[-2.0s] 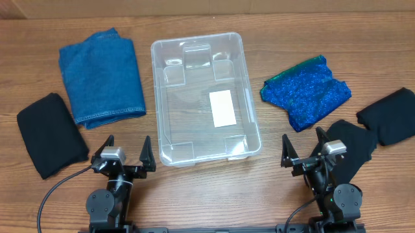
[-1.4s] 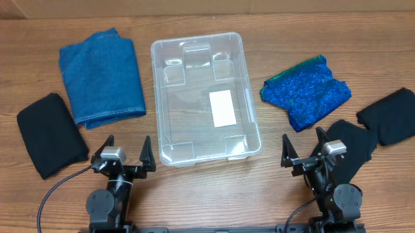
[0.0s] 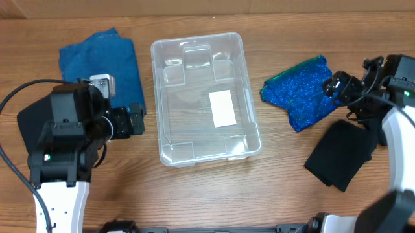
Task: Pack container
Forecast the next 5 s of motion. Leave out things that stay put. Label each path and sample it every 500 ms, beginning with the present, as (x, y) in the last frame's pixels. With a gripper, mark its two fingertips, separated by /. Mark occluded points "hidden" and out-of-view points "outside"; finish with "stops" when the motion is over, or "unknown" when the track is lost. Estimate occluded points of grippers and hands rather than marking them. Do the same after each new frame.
blue sequined garment: (306, 92) (298, 88) (289, 84) (255, 87) (214, 93) (207, 95) stops
folded black cloth: (341, 154) (341, 154) (341, 154) (341, 154) (341, 154) (341, 154) (341, 154) (341, 154) (308, 130) (223, 99) (205, 132)
robot's right gripper: (324, 86)/(348, 102) (312, 99)/(331, 117) (307, 101)/(308, 101) (260, 54)/(261, 54) (201, 80)/(201, 79) (237, 50)/(273, 36) (373, 113)/(394, 144) (345, 152)/(354, 172) (333, 107)/(333, 108) (218, 109)/(218, 108) (212, 103)/(232, 77)

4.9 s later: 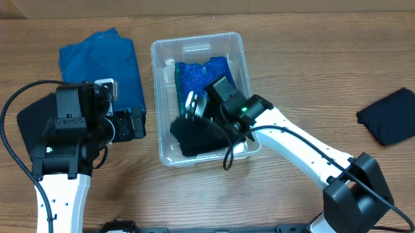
folded black cloth: (391, 116) (391, 116) (391, 116) (370, 97) (293, 99) (202, 125) stops
folded black cloth: (52, 135) (52, 135) (52, 135) (52, 135) (52, 135) (52, 135) (52, 135) (52, 135) (53, 135) (64, 122) (106, 74)
robot's left gripper: (107, 121)/(143, 115) (107, 122)/(143, 117) (107, 124)/(143, 118) (107, 124)/(143, 118) (107, 125)/(143, 119) (107, 125)/(143, 120) (107, 125)/(143, 120) (28, 153)/(53, 120) (24, 156)/(43, 130) (53, 137)/(54, 136) (88, 81)/(89, 81)
robot's right gripper: (207, 125)/(215, 104) (341, 55)/(377, 73) (395, 113)/(406, 141) (391, 123)/(391, 124) (272, 72)/(273, 71) (216, 130)/(216, 128) (229, 85)/(252, 59) (302, 79)/(336, 87) (295, 81)/(328, 89) stops

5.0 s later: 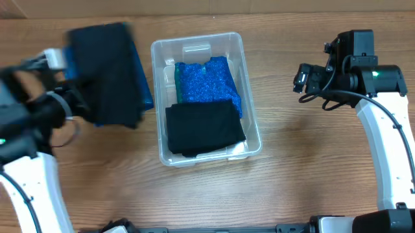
folded black cloth: (106, 74) (218, 117) (207, 130) stops
folded blue jeans: (106, 76) (106, 76) (106, 76) (106, 76) (106, 76) (106, 76) (109, 76) (109, 76) (179, 83) (210, 85) (213, 89)
robot's left gripper: (88, 81)/(89, 81) (208, 114)/(209, 115) (200, 125)/(205, 133) (197, 108)/(197, 109) (201, 124)/(201, 124) (123, 93)/(161, 94) (59, 96)/(79, 78) (100, 83)/(100, 82) (164, 65)/(166, 65) (215, 63)/(217, 63) (202, 79)/(203, 79)

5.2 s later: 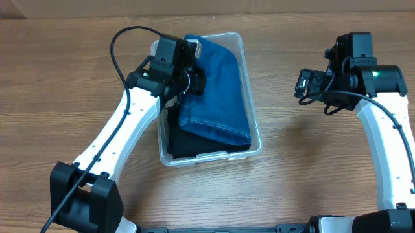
folded blue jeans: (213, 93) (207, 95) (202, 97) stops
robot's left gripper: (201, 79)/(203, 79) (157, 61)/(187, 62) (193, 109)/(193, 109) (148, 78)/(179, 80) (99, 94)/(136, 86) (96, 166)/(135, 161) (98, 173)/(136, 167) (98, 173)/(137, 167) (98, 173)/(137, 167) (97, 171)/(135, 166) (110, 136)/(145, 137)
robot's right gripper: (298, 88)/(331, 96) (298, 88)/(331, 96) (298, 87)/(331, 95) (292, 78)/(326, 82) (276, 77)/(311, 75) (301, 152)/(339, 151) (312, 159)/(351, 159) (298, 129)/(333, 126) (293, 132)/(325, 130) stops

